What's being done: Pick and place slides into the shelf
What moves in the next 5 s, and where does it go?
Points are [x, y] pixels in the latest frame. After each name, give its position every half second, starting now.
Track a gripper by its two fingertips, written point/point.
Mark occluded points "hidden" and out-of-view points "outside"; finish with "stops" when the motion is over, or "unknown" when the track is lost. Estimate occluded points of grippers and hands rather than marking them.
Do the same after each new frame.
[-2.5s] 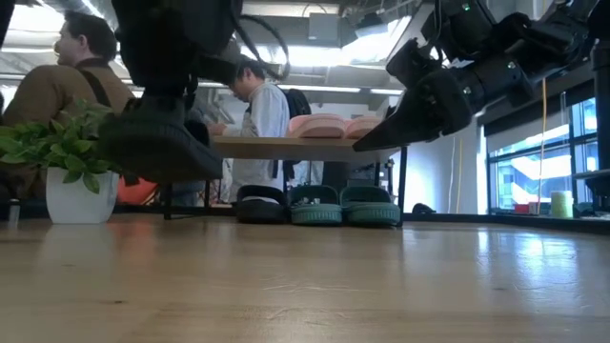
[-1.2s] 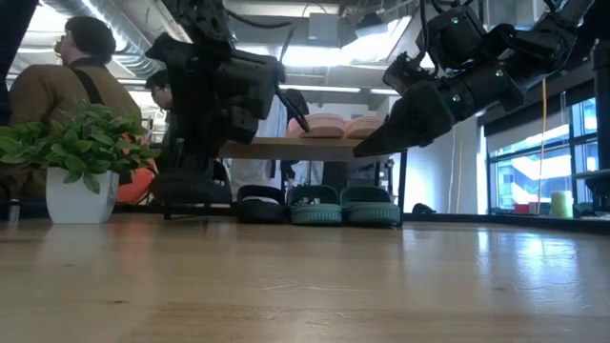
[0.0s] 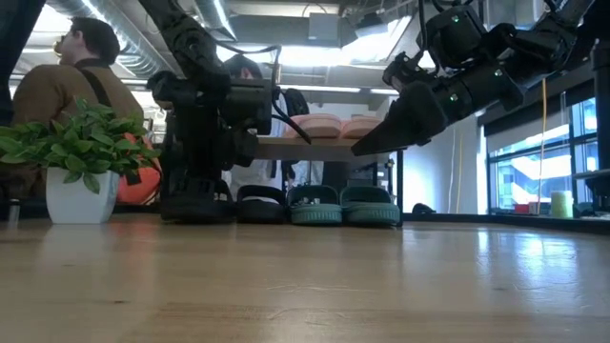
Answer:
robot's left gripper: [211, 193]/[211, 193] [212, 191]/[211, 195] [213, 190]/[211, 202] [215, 185]/[212, 199] [215, 190]/[212, 204] [218, 182]/[215, 197] [220, 180]/[216, 195] [221, 170]/[217, 185] [223, 157]/[220, 171] [213, 162]/[207, 175] [200, 190]/[193, 204]

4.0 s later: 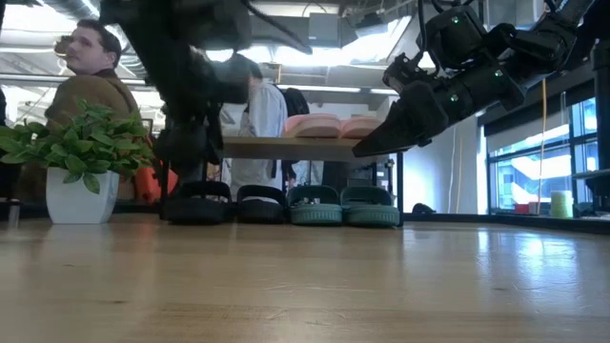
robot's left gripper: [223, 157]/[220, 171] [213, 162]/[207, 175] [200, 190]/[193, 204] [198, 204]/[192, 219] [199, 207]/[193, 222] [196, 212]/[193, 220] [199, 211]/[198, 214] [201, 210]/[200, 213] [206, 210]/[205, 213] [206, 210]/[205, 213] [206, 209]/[203, 218]

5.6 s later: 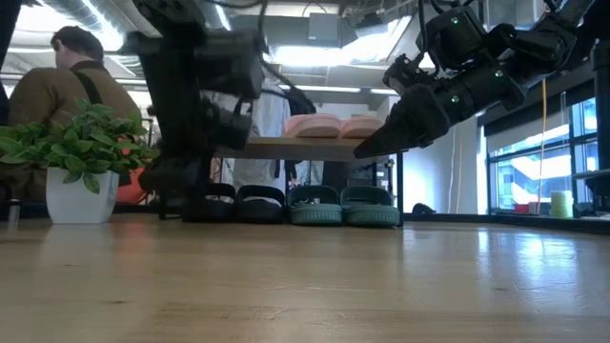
robot's left gripper: [209, 203]/[203, 215] [217, 158]/[216, 165] [216, 157]/[211, 155] [213, 201]/[211, 203] [196, 224]/[196, 228] [196, 227]/[195, 231] [206, 210]/[203, 209] [230, 115]/[227, 108] [198, 83]/[193, 75] [178, 84]/[172, 75] [164, 92]/[158, 84]
robot's right gripper: [354, 152]/[354, 154] [354, 153]/[354, 155] [354, 153]/[354, 155] [354, 153]/[354, 155] [354, 153]/[354, 155] [354, 153]/[354, 155] [354, 153]/[354, 155] [362, 116]/[361, 122] [416, 78]/[412, 88] [450, 82]/[443, 94] [463, 73]/[454, 87]

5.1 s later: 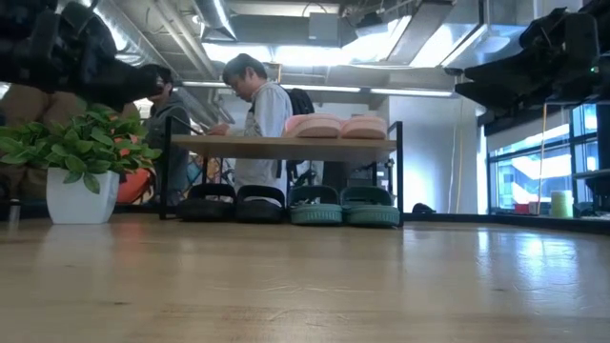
robot's right gripper: [464, 74]/[454, 87] [464, 73]/[454, 88] [463, 74]/[454, 88] [463, 78]/[454, 92] [461, 95]/[454, 105] [470, 90]/[462, 101] [476, 86]/[467, 97] stops

